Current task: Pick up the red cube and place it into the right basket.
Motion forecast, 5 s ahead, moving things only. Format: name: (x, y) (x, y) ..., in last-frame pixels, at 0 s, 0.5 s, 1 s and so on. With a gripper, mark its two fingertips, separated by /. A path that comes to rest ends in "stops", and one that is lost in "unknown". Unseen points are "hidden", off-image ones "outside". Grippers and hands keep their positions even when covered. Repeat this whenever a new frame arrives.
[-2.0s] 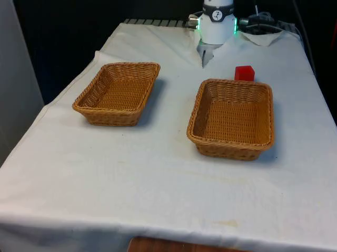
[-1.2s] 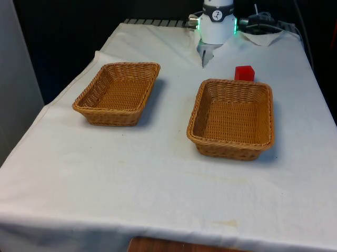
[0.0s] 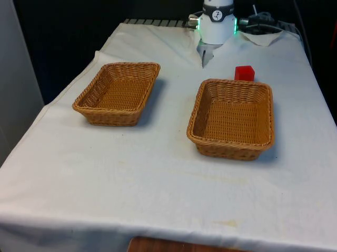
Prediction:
red cube: (244, 76) (244, 76) (244, 76) (244, 76) (244, 76) (244, 76) (244, 76) (244, 76) (245, 76) (245, 74) (247, 63)
black two-finger gripper: outside outside (229, 17)/(262, 14) (232, 32)/(265, 29) (232, 46)/(263, 43) (232, 60)/(262, 57) (231, 72)/(260, 69) (230, 78)/(259, 75) (234, 80)/(254, 79) (236, 79)/(254, 78) (237, 68)/(256, 66)

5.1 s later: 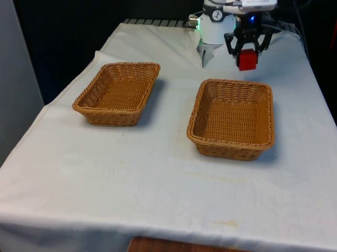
red cube: (247, 60) (247, 46) (233, 49) (218, 51) (200, 55) (182, 58) (164, 63) (145, 69) (129, 70) (120, 78) (116, 88)
black two-finger gripper: (237, 66)/(256, 64) (237, 52)/(258, 50) (223, 55)/(243, 53) (208, 58)/(229, 56) (190, 62)/(211, 60) (173, 64)/(193, 63) (154, 69)/(174, 68) (135, 75)/(155, 74) (119, 76)/(139, 77) (110, 81)/(133, 82) (104, 77)/(136, 78)

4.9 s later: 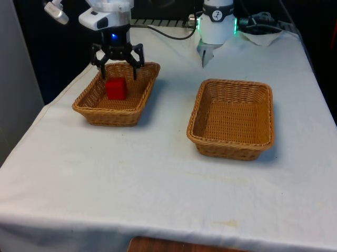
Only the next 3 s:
black two-finger gripper: (104, 79)/(135, 80) (106, 68)/(139, 69) (109, 58)/(142, 58) (116, 51)/(152, 51) (128, 47)/(165, 46) (143, 50)/(182, 49) (148, 55)/(186, 55)

